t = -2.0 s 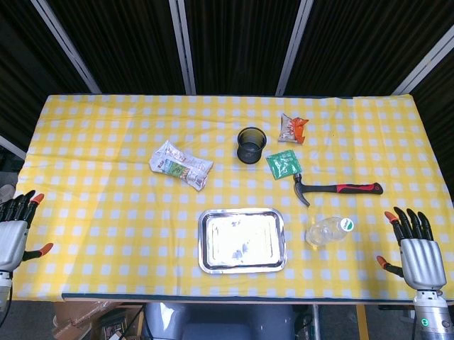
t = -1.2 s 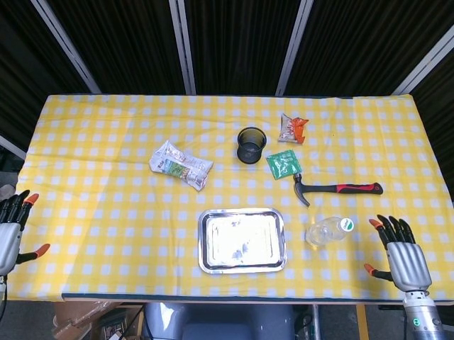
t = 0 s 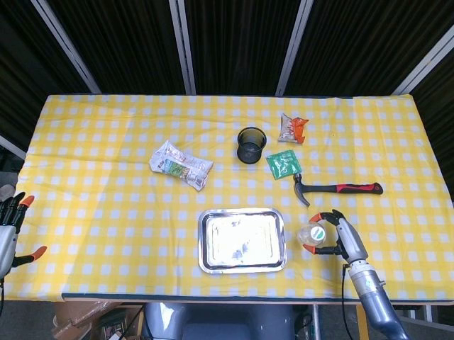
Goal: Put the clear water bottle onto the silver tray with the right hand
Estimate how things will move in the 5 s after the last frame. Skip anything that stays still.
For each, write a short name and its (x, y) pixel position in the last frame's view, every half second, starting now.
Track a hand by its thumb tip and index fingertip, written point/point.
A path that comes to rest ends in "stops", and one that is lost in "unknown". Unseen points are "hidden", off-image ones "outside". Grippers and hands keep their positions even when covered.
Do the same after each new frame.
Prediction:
clear water bottle: (311, 234) (314, 228) (284, 237) (280, 237) (301, 218) (303, 227) (289, 244) (323, 215) (320, 219) (294, 236) (269, 231)
left robot hand: (46, 246)/(33, 195) (48, 246)/(35, 196) (45, 246)/(31, 195) (43, 246)/(29, 195) (43, 246)/(28, 195) (43, 246)/(28, 195) (43, 245)/(28, 195) (42, 246)/(27, 195) (40, 245)/(25, 194) (40, 244)/(25, 193) (43, 245)/(29, 194)
right robot hand: (303, 245)/(309, 221) (304, 239)/(312, 215) (277, 247)/(284, 220) (273, 249)/(279, 220) (294, 232)/(299, 200) (294, 243)/(303, 207) (282, 256)/(289, 225) (312, 231)/(319, 198) (311, 236)/(318, 199) (286, 250)/(293, 218) (261, 244)/(267, 214)

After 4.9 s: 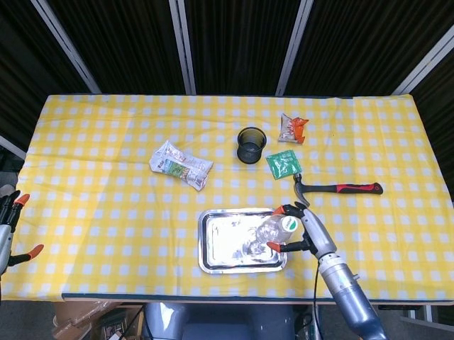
clear water bottle: (275, 230) (247, 235) (323, 220) (329, 222) (271, 228) (308, 219) (331, 222) (288, 231) (261, 232) (259, 233) (261, 237)
right robot hand: (267, 243)/(272, 213) (239, 248)/(245, 217) (312, 232)/(324, 205) (318, 235)/(331, 207) (262, 240)/(270, 210) (298, 231)/(310, 203) (320, 233)/(333, 205) (280, 242)/(290, 213) (253, 243)/(263, 214) (251, 244)/(261, 215) (254, 248)/(262, 219)

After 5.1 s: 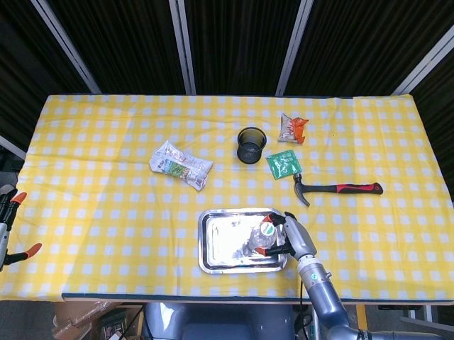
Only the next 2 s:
right robot hand: (255, 249)/(262, 220) (258, 253)/(263, 217) (266, 258)/(273, 212) (298, 264)/(303, 216) (349, 252)/(360, 207)

